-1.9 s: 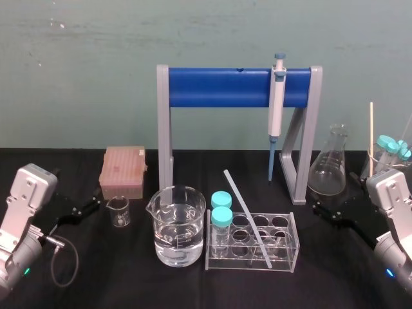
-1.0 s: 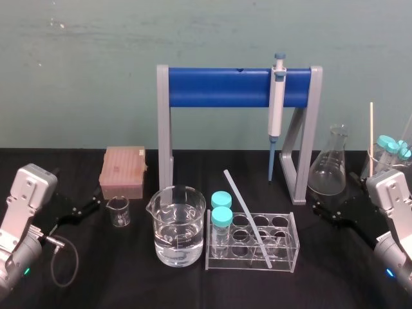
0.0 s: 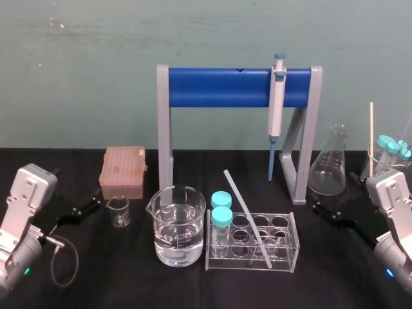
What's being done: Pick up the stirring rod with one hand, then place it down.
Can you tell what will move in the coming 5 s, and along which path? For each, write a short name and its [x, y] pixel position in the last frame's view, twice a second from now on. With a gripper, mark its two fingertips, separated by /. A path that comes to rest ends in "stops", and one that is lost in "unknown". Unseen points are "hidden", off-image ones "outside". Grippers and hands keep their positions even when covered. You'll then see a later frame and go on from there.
white stirring rod: [248, 219] [248, 219] [248, 219] [248, 219] [248, 219] [248, 219] [248, 219] [248, 217] [250, 210] [256, 197] [266, 181]
robot's right gripper: [313, 193]/[348, 175] [299, 181]/[332, 164] [248, 190]/[274, 168] [221, 195]/[244, 172] [212, 193]/[236, 171] [211, 197]/[234, 174] [213, 193]/[232, 176] [220, 188]/[228, 181] [225, 185]/[227, 183] [237, 163]/[240, 161] [255, 142]/[258, 140]

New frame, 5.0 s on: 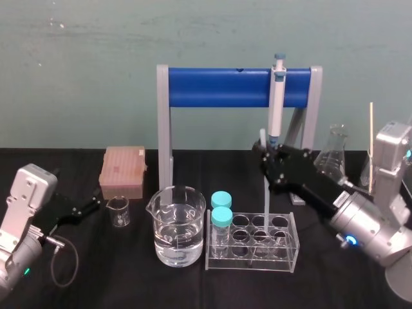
white stirring rod: [266, 181] [297, 140] [301, 140] [304, 141] [301, 142] [300, 143] [285, 157] [273, 172] [264, 186] [256, 201] [253, 212]
robot's right gripper: [255, 142]/[258, 140] [288, 100]/[291, 98] [298, 98]/[301, 96] [297, 101]/[300, 99] [292, 102]/[295, 100] [291, 103]/[294, 101] [276, 117]/[279, 115] [258, 148]/[260, 146] [250, 150]/[252, 148] [241, 167]/[243, 165] [236, 179]/[238, 177]

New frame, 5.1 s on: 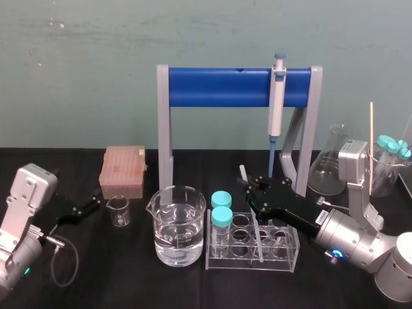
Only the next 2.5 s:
robot's right gripper: [236, 180]/[238, 178] [236, 180]/[239, 178] [228, 184]/[241, 171] [231, 183]/[255, 160] [297, 168]/[332, 158] [302, 176]/[337, 167]

